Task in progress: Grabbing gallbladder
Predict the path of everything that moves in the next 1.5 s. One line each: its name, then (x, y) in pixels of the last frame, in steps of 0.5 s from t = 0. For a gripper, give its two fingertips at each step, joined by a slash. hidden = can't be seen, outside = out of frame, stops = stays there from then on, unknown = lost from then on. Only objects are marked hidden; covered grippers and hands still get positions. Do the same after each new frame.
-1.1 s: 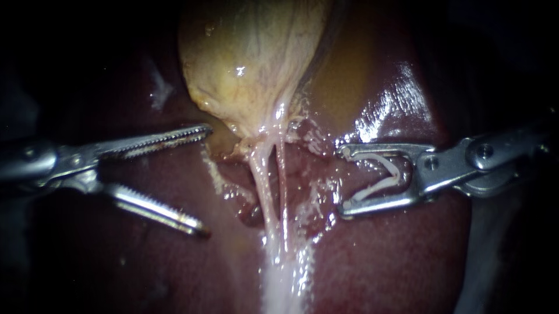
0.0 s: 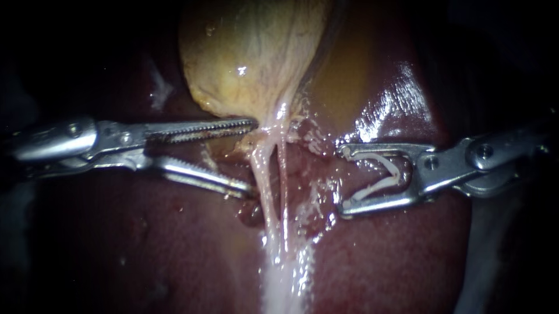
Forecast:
left gripper: (257, 124)/(255, 193) (265, 141)/(266, 168) (261, 137)/(261, 147) (249, 133)/(249, 143)

